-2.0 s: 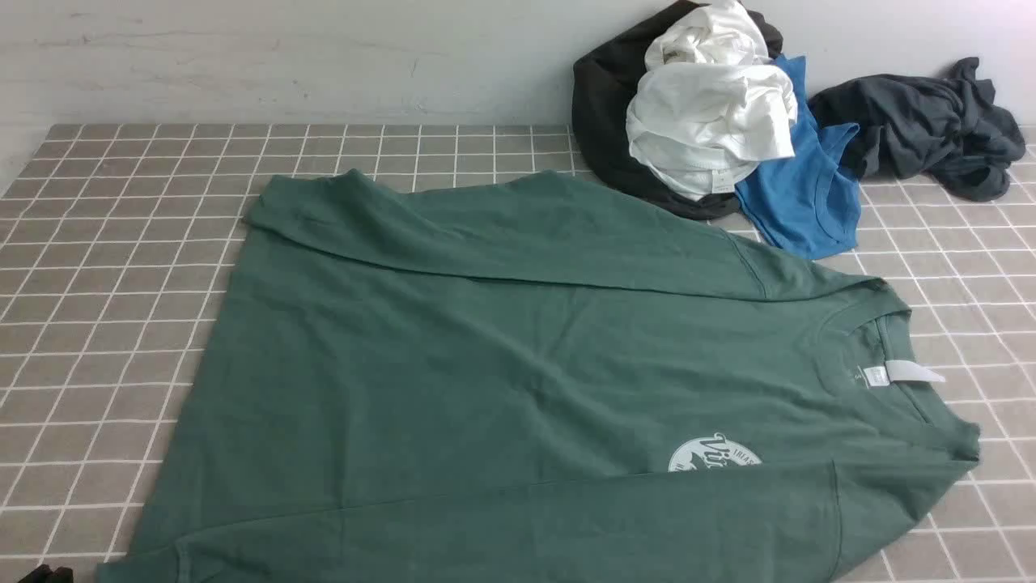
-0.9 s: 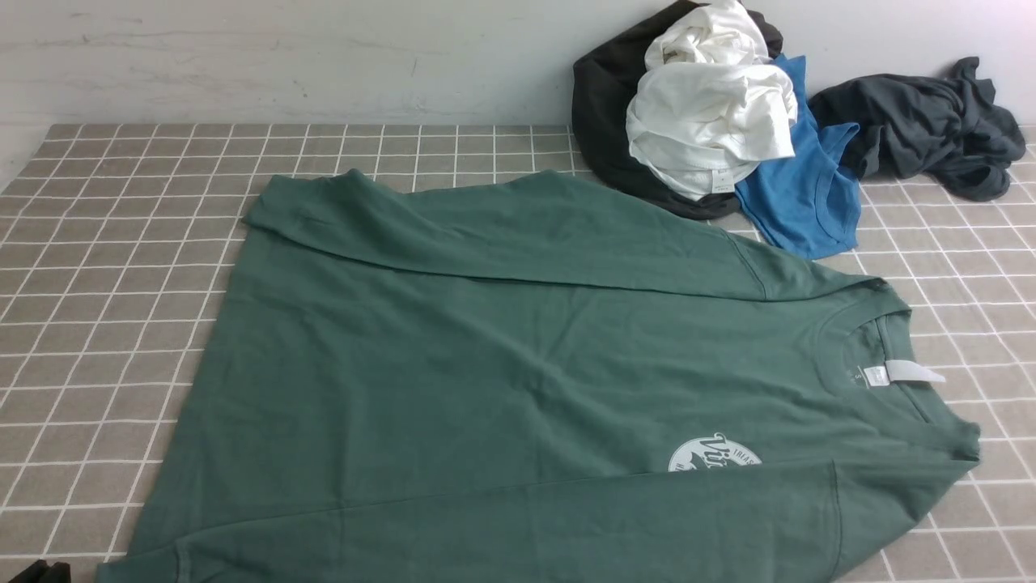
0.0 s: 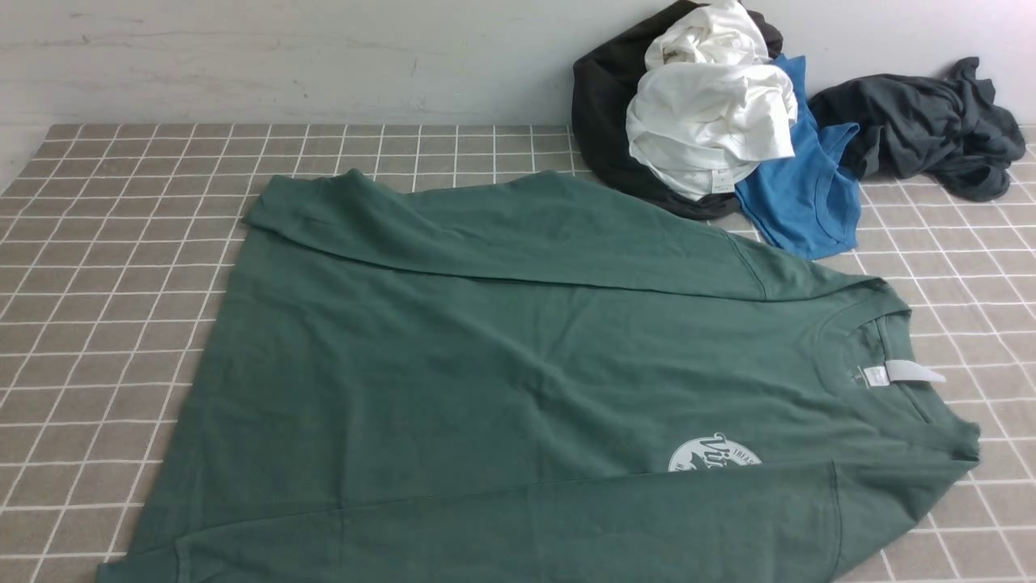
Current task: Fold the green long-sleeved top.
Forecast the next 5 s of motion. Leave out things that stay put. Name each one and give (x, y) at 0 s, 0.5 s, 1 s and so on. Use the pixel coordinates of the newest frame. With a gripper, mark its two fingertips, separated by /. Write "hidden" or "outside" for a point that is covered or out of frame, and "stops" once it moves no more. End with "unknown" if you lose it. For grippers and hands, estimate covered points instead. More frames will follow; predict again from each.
robot's left gripper: outside (118, 511)/(128, 511) outside (111, 500)/(113, 500) (160, 313)/(164, 313) (206, 183)/(255, 177) (241, 214)/(264, 208) (233, 141)/(234, 141) (173, 289)/(174, 290) (132, 398)/(188, 416) outside
robot's right gripper: outside (974, 491)/(975, 490) (883, 467)/(883, 467) (876, 463)/(876, 463) (874, 454)/(874, 454) (875, 454)/(875, 454) (872, 453)/(873, 453) (878, 447)/(878, 447) (877, 434)/(878, 434) (861, 455)/(861, 455) (816, 557)/(816, 557)

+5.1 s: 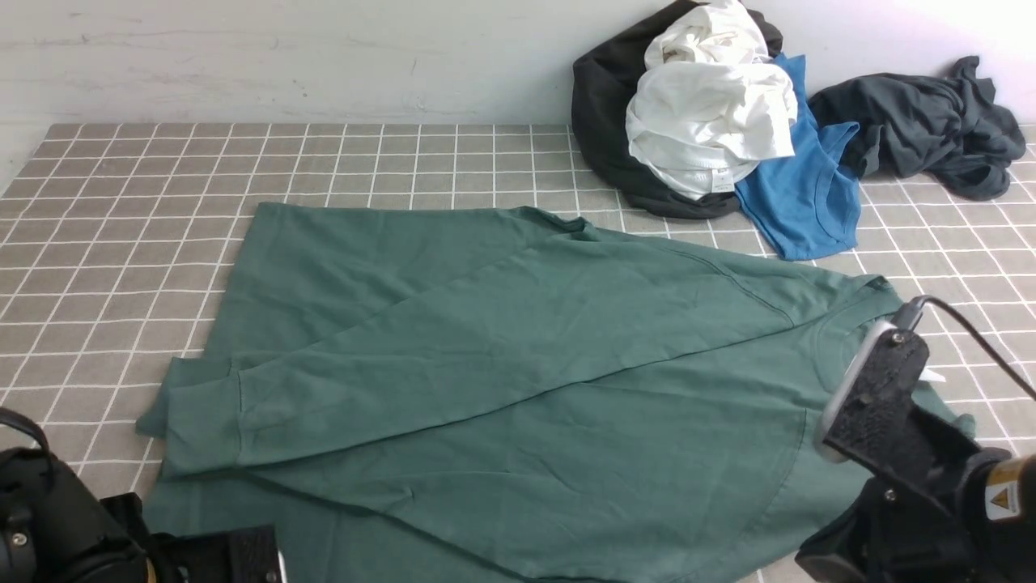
green long-sleeved top: (502, 410) (506, 407) (514, 401) (518, 398) (518, 398) (510, 397) (509, 358) (512, 334) stops
robot's left gripper: outside outside (122, 578)/(122, 578) (117, 537)/(118, 537) (120, 540)/(121, 540) (75, 565)/(75, 566) (157, 322)/(159, 323) (234, 234)/(236, 235) (203, 217)/(239, 227) (331, 291)/(332, 291) (263, 278)/(263, 278)
robot's right gripper: (814, 559)/(814, 559) (819, 541)/(820, 541) (825, 510)/(826, 509) (842, 531)/(837, 473) (824, 523)/(823, 511) (889, 489)/(889, 487) (813, 279)/(813, 278) (737, 256)/(738, 255) (702, 215)/(723, 204) (582, 275)/(582, 275) (651, 218)/(651, 218)

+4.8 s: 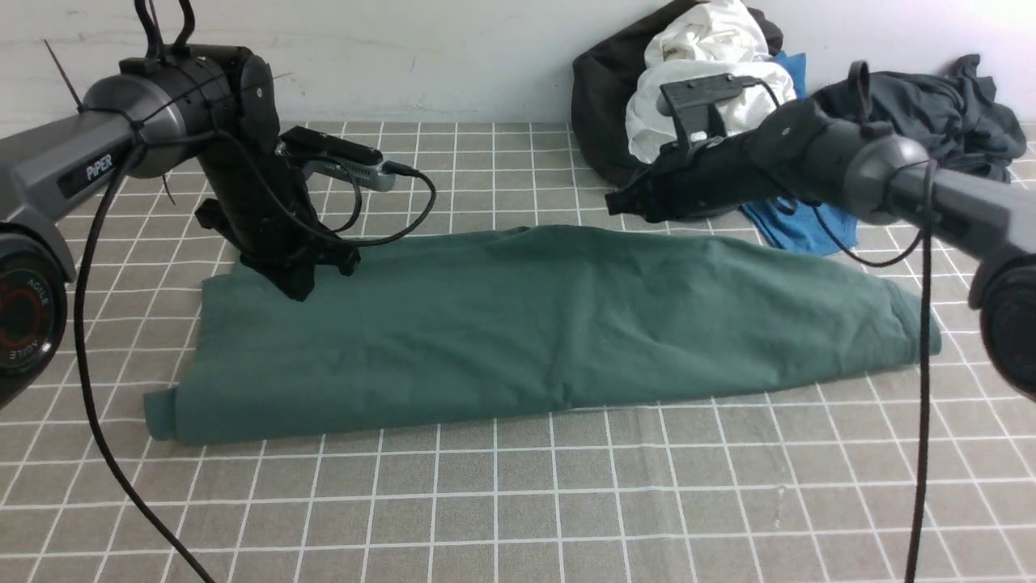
green long-sleeved top: (512, 330) (511, 330) (510, 329) (510, 329) (510, 326) (510, 324) (510, 324) (510, 324) (529, 324) (622, 323) (547, 333)
robot's left gripper: (303, 294)/(303, 294) (167, 172)/(167, 172) (194, 282)/(229, 282) (207, 241)/(208, 241) (208, 221)/(215, 221) (262, 281)/(282, 282) (243, 227)/(243, 227) (126, 334)/(126, 334) (146, 417)/(146, 417) (165, 416)/(165, 416) (177, 404)/(177, 404)
robot's right gripper: (619, 203)/(619, 203) (805, 182)/(805, 182) (744, 212)/(744, 212) (744, 212)/(745, 212) (746, 213)/(746, 213) (757, 291)/(758, 291) (909, 299)/(909, 299) (881, 337)/(929, 338) (877, 325)/(883, 325) (1027, 207)/(1034, 206) (469, 230)/(475, 230)

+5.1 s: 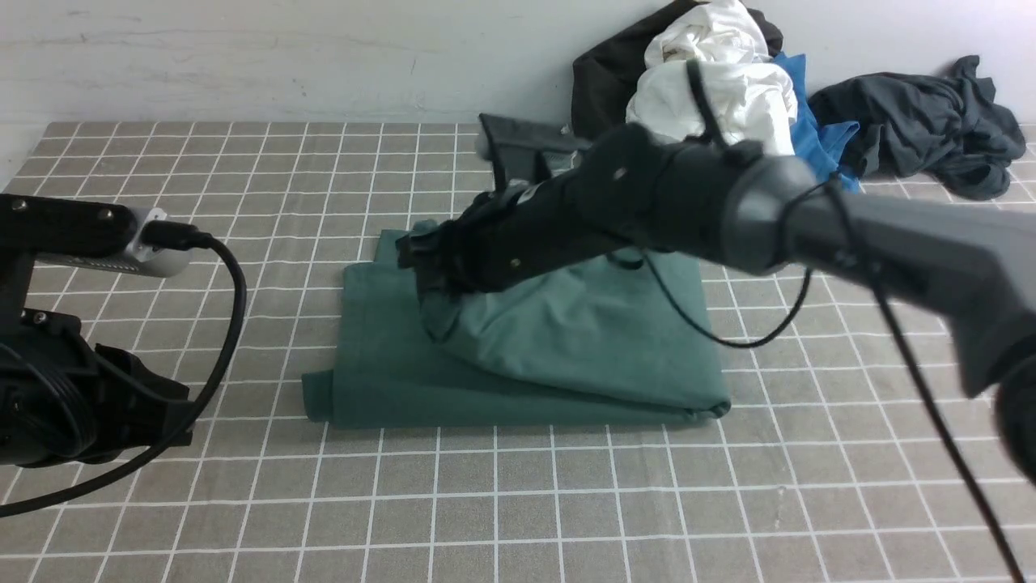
robot's left gripper: (177, 404)/(177, 404) (171, 414)/(171, 414) (43, 493)/(43, 493) (50, 503)/(50, 503) (69, 512)/(69, 512) (69, 512)/(69, 512) (73, 519)/(73, 519) (77, 524)/(77, 524) (77, 525)/(78, 525) (78, 542)/(78, 542) outside
robot's right gripper: (427, 268)/(433, 268) (364, 258)/(392, 256) (342, 357)/(344, 356) (494, 178)/(494, 178) (671, 386)/(671, 386) outside (995, 573)/(995, 573) outside outside stops

